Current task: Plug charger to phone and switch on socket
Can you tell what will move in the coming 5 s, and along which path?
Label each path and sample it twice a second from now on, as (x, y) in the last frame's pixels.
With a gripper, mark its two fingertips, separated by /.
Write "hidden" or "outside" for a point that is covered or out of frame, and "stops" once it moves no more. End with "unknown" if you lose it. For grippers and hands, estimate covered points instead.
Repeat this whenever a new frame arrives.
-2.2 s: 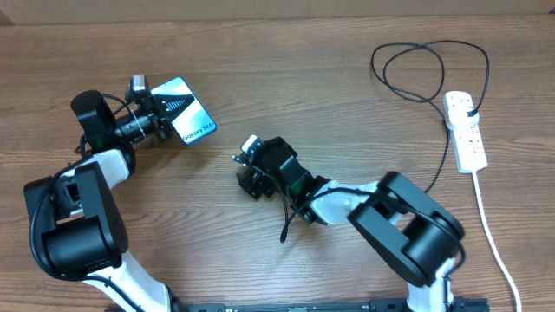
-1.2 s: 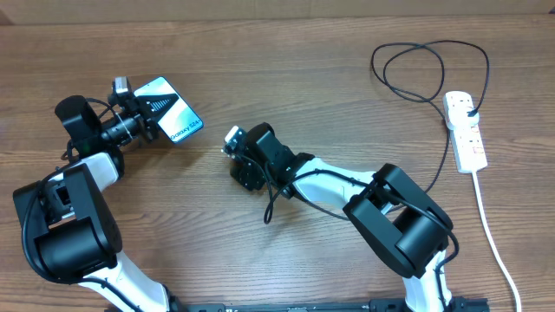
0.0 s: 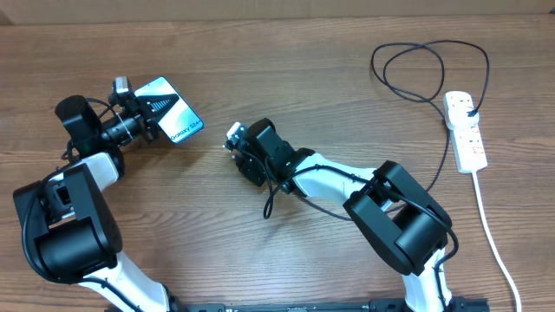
blue Galaxy smartphone: (169, 110) (169, 110) (170, 111) (188, 111) (210, 109) (219, 106) (222, 105) (223, 106) (227, 107) (214, 105) (193, 103)
black charger cable plug: hidden hidden (246, 165) (249, 160) (254, 155) (253, 152) (246, 147) (245, 141) (242, 147) (237, 160) (234, 168)
robot's left gripper: (178, 99)/(178, 98) (178, 99)/(178, 99) (178, 99)/(178, 99) (187, 100)/(187, 99) (228, 99)/(228, 99) (228, 93)/(228, 92) (231, 94)/(231, 94) (233, 96)/(233, 96) (239, 97)/(239, 97) (235, 95)/(235, 95) (190, 93)/(189, 93)
robot's right gripper: (241, 162)/(250, 151) (243, 162)/(247, 157) (247, 166)/(247, 166) (258, 158)/(258, 158) (264, 160)/(264, 160) (259, 156)/(259, 156) (254, 153)/(254, 153) (254, 144)/(254, 144) (253, 143)/(253, 143) (254, 141)/(254, 141) (237, 160)/(259, 144)

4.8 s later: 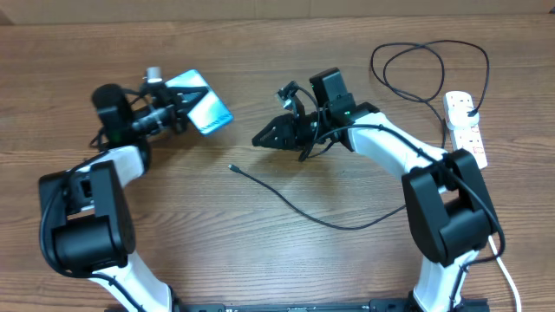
blue Galaxy smartphone: (199, 102) (182, 104) (182, 105) (182, 105) (180, 105) (179, 105) (181, 106) (185, 109) (194, 108) (212, 102) (220, 105)
black charger cable plug: (234, 168) hidden hidden hidden hidden hidden hidden hidden (247, 155) (248, 151) (247, 149)
robot's left gripper: (204, 92)/(204, 91) (190, 93)/(189, 93) (190, 94)/(190, 93) (190, 94)/(190, 93) (188, 95)/(188, 94) (188, 95)/(188, 94) (188, 95)/(188, 94) (190, 97)/(190, 96) (215, 100)/(214, 99) (221, 92)/(221, 91) (235, 95)/(235, 94)
robot's right gripper: (254, 143)/(264, 142) (229, 187)/(249, 151) (235, 179)/(247, 151) (233, 174)/(242, 155) (237, 173)/(247, 159) (239, 172)/(242, 167) (241, 172)/(241, 172) (241, 177)/(241, 177) (255, 157)/(255, 157) stops

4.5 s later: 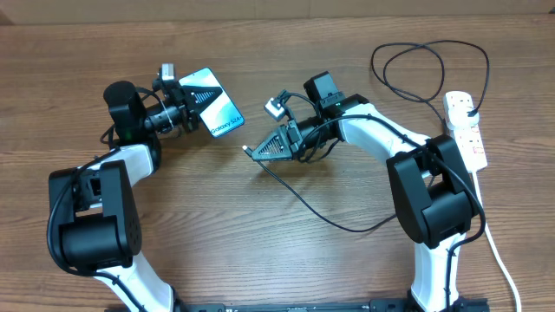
blue Galaxy smartphone: (212, 102) (220, 105) (228, 107) (227, 107) (227, 105) (232, 103) stops
black charger cable plug: (248, 151) (247, 149) (245, 146) (244, 144) (248, 140) (250, 138) (253, 136) stops
robot's left gripper: (221, 92)/(221, 91) (235, 95)/(235, 94) (239, 97)/(239, 96) (239, 97)/(239, 96) (237, 94)/(237, 94) (241, 92)/(241, 92) stops
robot's right gripper: (254, 157)/(254, 157) (254, 156)/(254, 156) (252, 153)/(252, 153) (251, 150)/(251, 150) (255, 146)/(255, 146) (256, 144)/(256, 144) (258, 142)/(258, 142) stops

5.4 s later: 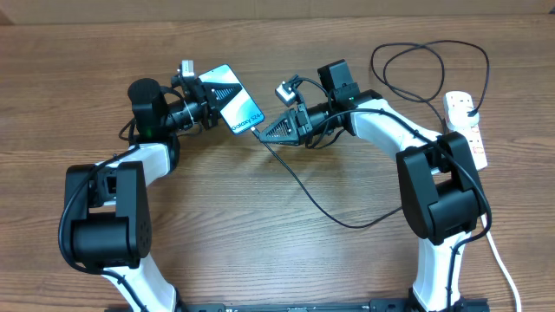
blue Galaxy smartphone: (232, 100) (232, 99) (233, 99) (233, 99) (234, 98) (234, 98) (238, 102) (251, 120) (264, 132) (268, 114) (269, 117)
black charger cable plug: (256, 133) (256, 133) (256, 131) (256, 129) (257, 129) (256, 131) (257, 136) (265, 154) (274, 169) (271, 153) (272, 155)
robot's left gripper: (241, 88)/(241, 88) (242, 88)/(242, 88) (243, 88)/(243, 87) (243, 89)/(243, 89) (243, 88)/(243, 88) (246, 89)/(246, 89) (247, 90)/(247, 90) (253, 110)/(253, 110) (271, 124)/(271, 124) (276, 110)/(276, 110) (277, 115)/(277, 115)
robot's right gripper: (262, 139)/(262, 139) (262, 138)/(262, 138) (261, 136)/(261, 137) (260, 133)/(260, 133) (258, 131)/(258, 131) (256, 133)/(256, 133) (256, 134)/(256, 136) (292, 126)/(304, 127) (299, 131)/(318, 129) (303, 134)/(325, 131) (305, 136)/(328, 132)

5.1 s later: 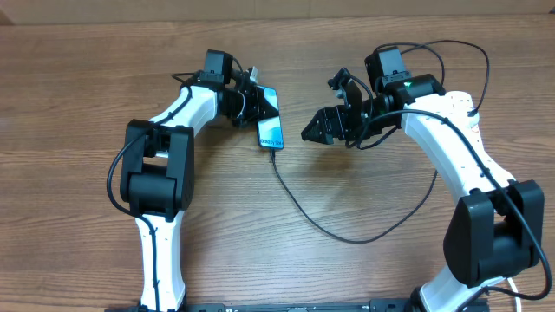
blue Galaxy smartphone: (269, 118) (254, 95) (262, 102) (259, 108) (259, 111) (256, 114) (252, 117) stops
black charger cable plug: (272, 155) (263, 132) (268, 137) (264, 143) (263, 145) stops
robot's left gripper: (276, 114)/(276, 114) (259, 89)/(260, 88) (269, 97)/(269, 97) (263, 108)/(271, 102) (261, 108)/(268, 104) (254, 113)/(271, 101) (220, 123)/(246, 101) (198, 115)/(231, 99) (241, 106)/(280, 99) (252, 109)/(292, 104) (252, 109)/(292, 104)
robot's right gripper: (305, 135)/(328, 132) (305, 135)/(328, 131) (305, 135)/(329, 131) (305, 135)/(330, 131) (306, 135)/(330, 131) (307, 137)/(333, 133) (327, 126)/(357, 125) (442, 88)/(468, 102) (497, 94)/(498, 94) (481, 113)/(481, 113) (479, 126)/(479, 126)

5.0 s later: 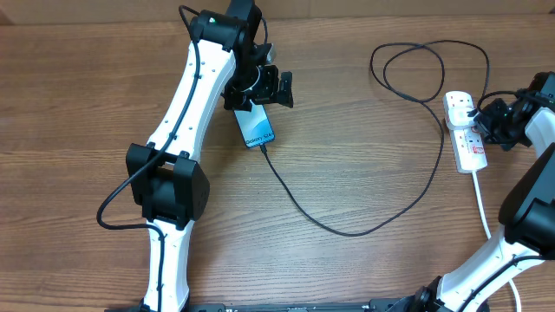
robot's left gripper: (252, 109)/(292, 104) (252, 109)/(292, 104) (252, 107)/(292, 102) (253, 107)/(292, 102) (253, 107)/(293, 102) (240, 103)/(283, 102) (184, 104)/(240, 113) (166, 193)/(218, 205) (172, 213)/(220, 224) (170, 236)/(217, 245) (146, 213)/(197, 218)
robot's right gripper: (479, 126)/(479, 126) (477, 126)/(477, 126) (475, 129)/(475, 129) (472, 131)/(472, 131) (478, 138)/(478, 138) (438, 98)/(438, 98) (315, 127)/(358, 120) (307, 179)/(345, 159) (312, 205)/(346, 180) (307, 206)/(340, 184) (304, 211)/(337, 192)

